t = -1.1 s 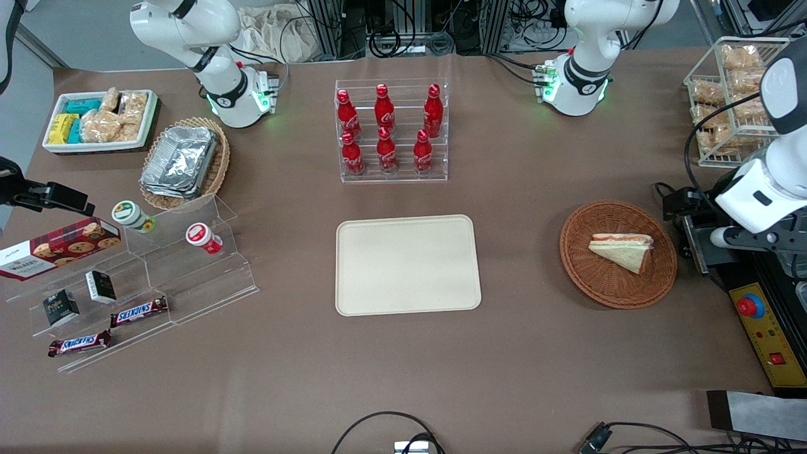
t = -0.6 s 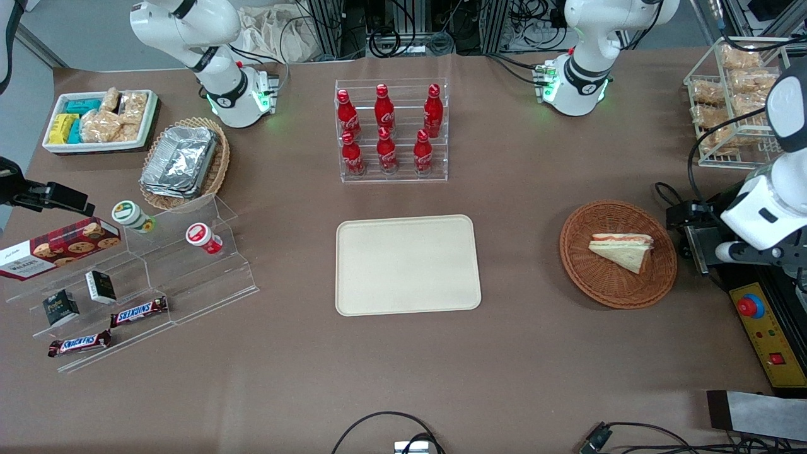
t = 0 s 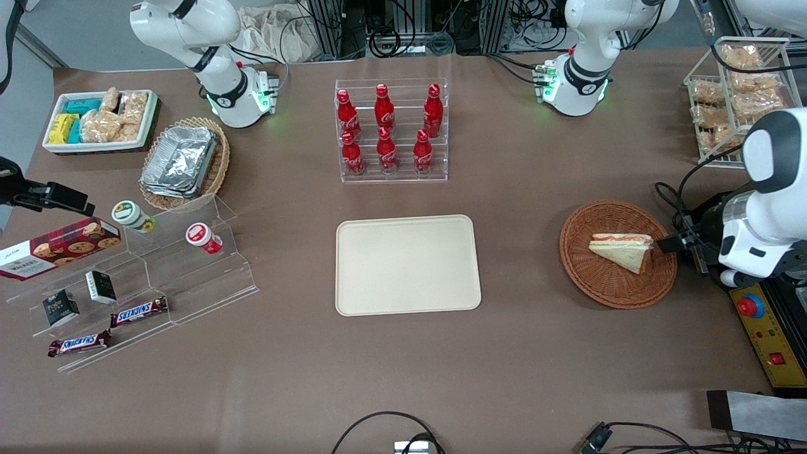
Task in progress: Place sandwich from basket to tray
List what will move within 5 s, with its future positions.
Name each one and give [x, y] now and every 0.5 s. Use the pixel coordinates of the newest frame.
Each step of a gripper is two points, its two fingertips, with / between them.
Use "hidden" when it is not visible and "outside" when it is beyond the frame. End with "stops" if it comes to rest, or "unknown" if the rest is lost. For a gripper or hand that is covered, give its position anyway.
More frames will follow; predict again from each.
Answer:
wrapped triangular sandwich: [623, 251] [623, 251] [623, 251] [623, 250] [624, 250] [601, 249] [562, 247] hidden hidden hidden [456, 259]
gripper: [661, 245]/[699, 228] [640, 256]/[664, 230] [633, 251]/[651, 223] [628, 257]/[642, 228] [631, 264]/[638, 245] [649, 262]/[654, 253] [587, 260]/[595, 254] [469, 258]/[478, 255] [455, 253]/[463, 251] [443, 263]/[468, 258] [469, 265]/[506, 255]

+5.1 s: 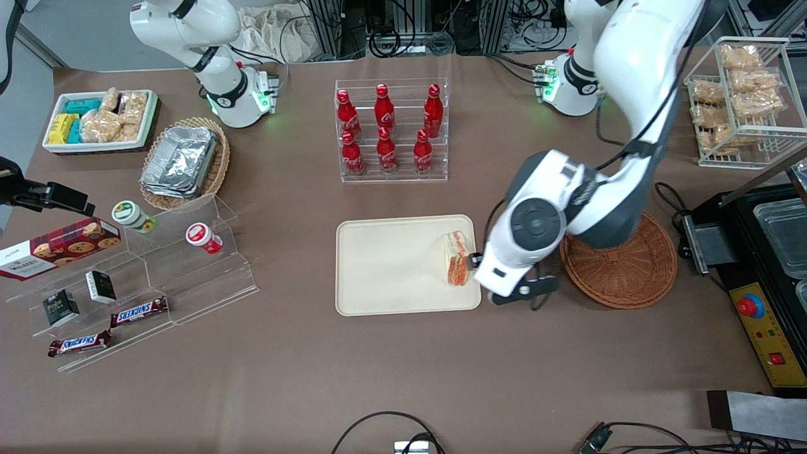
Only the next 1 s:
gripper: [482, 265]/[520, 255] [539, 265]/[581, 255] [617, 239]/[663, 233]

